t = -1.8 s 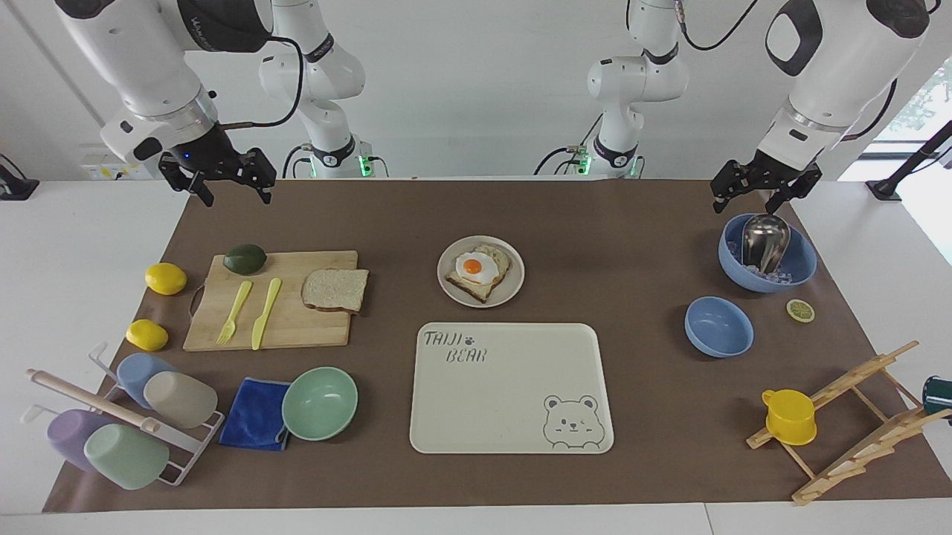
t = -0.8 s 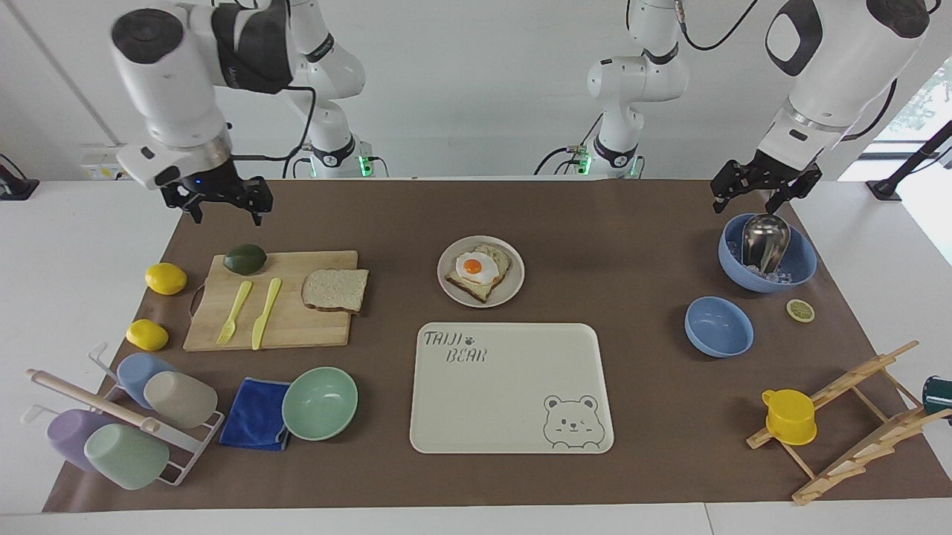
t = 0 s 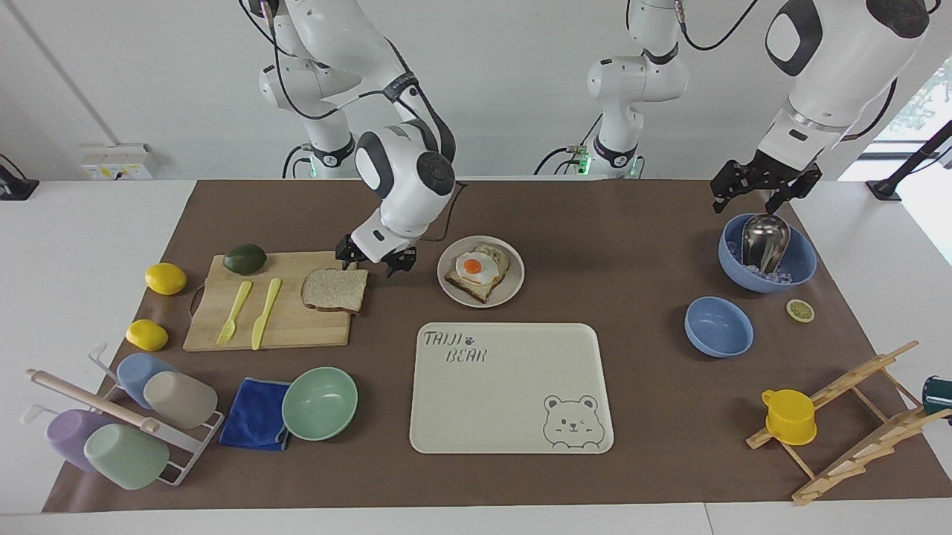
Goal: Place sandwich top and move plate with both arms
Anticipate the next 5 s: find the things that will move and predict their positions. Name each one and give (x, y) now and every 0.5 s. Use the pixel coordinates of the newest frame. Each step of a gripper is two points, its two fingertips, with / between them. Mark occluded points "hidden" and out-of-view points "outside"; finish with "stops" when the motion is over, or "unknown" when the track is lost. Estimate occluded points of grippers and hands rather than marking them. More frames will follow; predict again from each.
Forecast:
plain bread slice: (335, 290) (335, 290) (333, 290) (328, 290) (328, 288) (331, 253) (366, 238) (413, 242) (437, 249) (457, 256) (468, 258)
robot's right gripper: (345, 267)/(385, 274) (340, 282)/(378, 291) (333, 282)/(370, 291) (337, 286)/(358, 291) (337, 284)/(343, 285) (347, 245)/(351, 246) (369, 219)/(374, 220) (414, 228)/(418, 227) (449, 241)/(453, 241) (457, 244)/(460, 244) (468, 245)/(471, 245)

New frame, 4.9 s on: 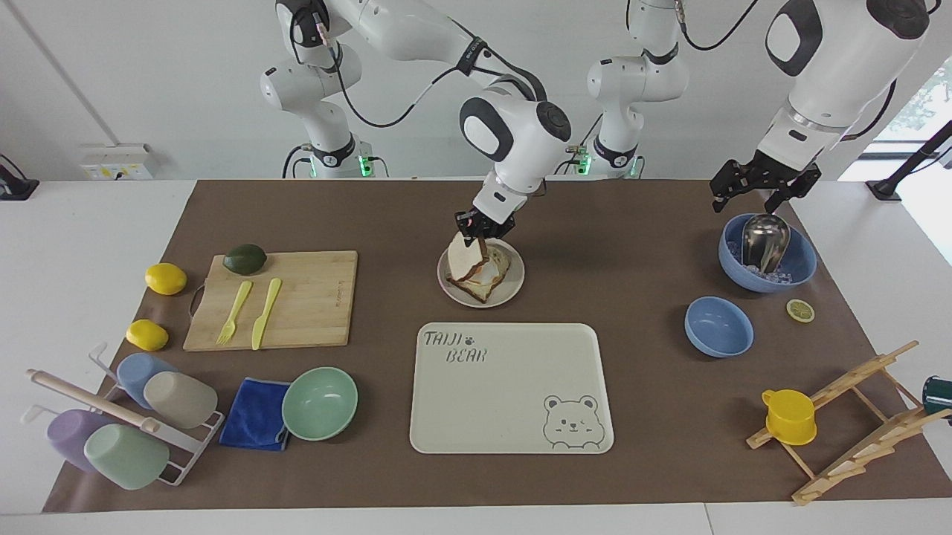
plain bread slice: (467, 257) (471, 263) (477, 267) (482, 267) stops
robot's left gripper: (720, 208)/(768, 209) (719, 208)/(768, 209) (720, 208)/(768, 208) (720, 208)/(769, 208) (720, 208)/(769, 208) (722, 210)/(770, 209) (689, 223)/(733, 222) (611, 245)/(651, 247) (550, 258)/(588, 262) (530, 257)/(566, 262) (519, 261)/(554, 265)
robot's right gripper: (467, 245)/(471, 245) (474, 252)/(478, 252) (487, 258)/(491, 258) (493, 263)/(503, 263) (486, 262)/(513, 261) (468, 264)/(503, 264) (386, 234)/(434, 236) (259, 204)/(312, 204) (218, 200)/(271, 201) (226, 208)/(278, 208) (220, 211)/(272, 212)

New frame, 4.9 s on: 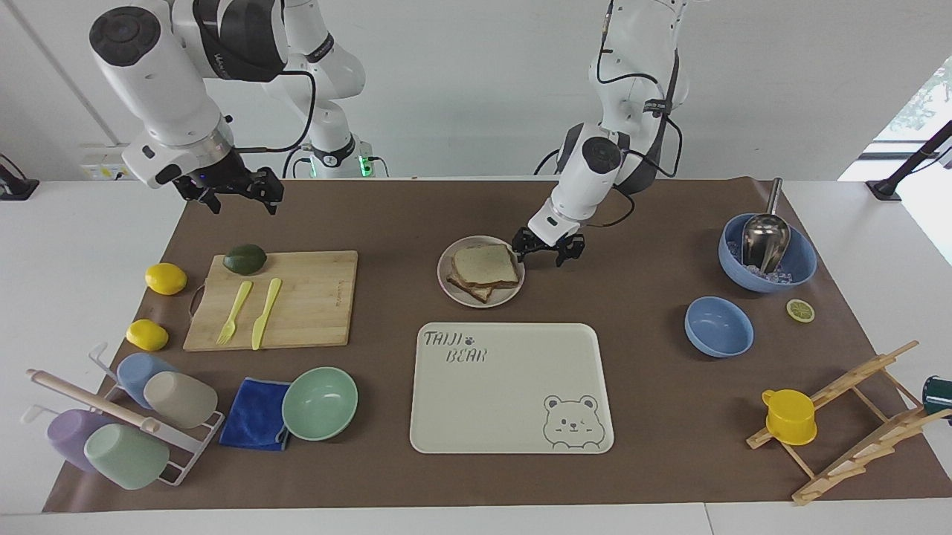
plain bread slice: (485, 265) (485, 265) (485, 265) (485, 265) (485, 265) (485, 264) (483, 263) (485, 263) (496, 266) (514, 287) (510, 337)
round white plate: (480, 272) (480, 272) (480, 272) (480, 272) (480, 272) (480, 272) (479, 270) (481, 271) (491, 274) (509, 294) (503, 343)
toast with fried egg: (479, 272) (479, 272) (479, 272) (479, 272) (479, 272) (479, 272) (478, 272) (479, 272) (489, 275) (507, 295) (504, 345)
robot's left gripper: (519, 260)/(555, 264) (519, 263)/(549, 265) (516, 266)/(541, 267) (514, 267)/(538, 268) (516, 268)/(535, 269) (514, 266)/(527, 267) (518, 266)/(519, 266) (518, 266)/(519, 267) (533, 264)/(534, 264) (560, 278)/(561, 278) (548, 327)/(549, 326)
robot's right gripper: (219, 209)/(271, 210) (220, 211)/(272, 213) (212, 213)/(264, 215) (199, 212)/(250, 215) (203, 211)/(254, 214) (203, 211)/(254, 214) (205, 213)/(256, 215) stops

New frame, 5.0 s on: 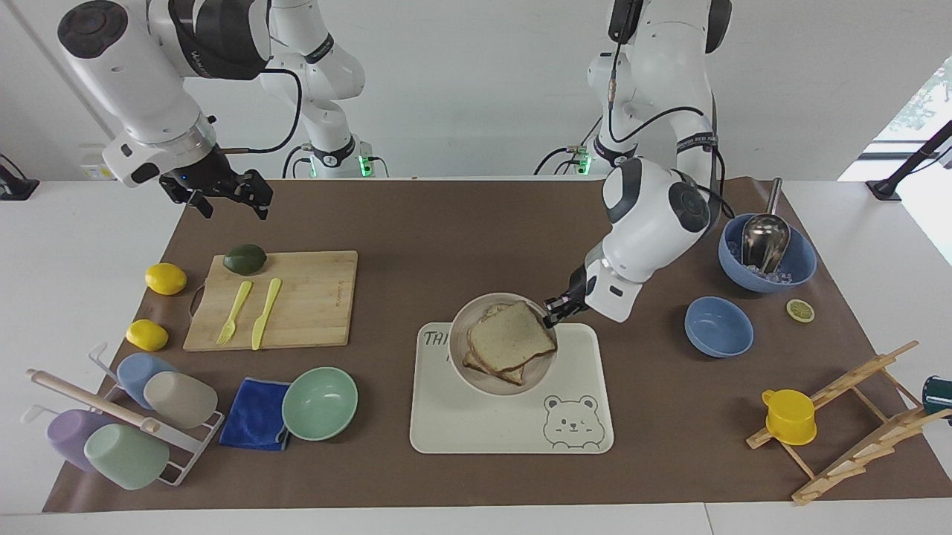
plain bread slice: (510, 337) (513, 385) (509, 382) stops
round white plate: (503, 343) (505, 392) stops
toast with fried egg: (504, 345) (507, 391) stops
robot's left gripper: (548, 327)/(549, 326) (548, 368)/(549, 367) (542, 364)/(543, 364) (539, 362)/(546, 359) (549, 364)/(581, 350) (610, 352)/(638, 335) (672, 352)/(699, 332) (712, 337)/(742, 319) (749, 266)/(790, 257) (721, 199)/(767, 195) (710, 205)/(757, 202)

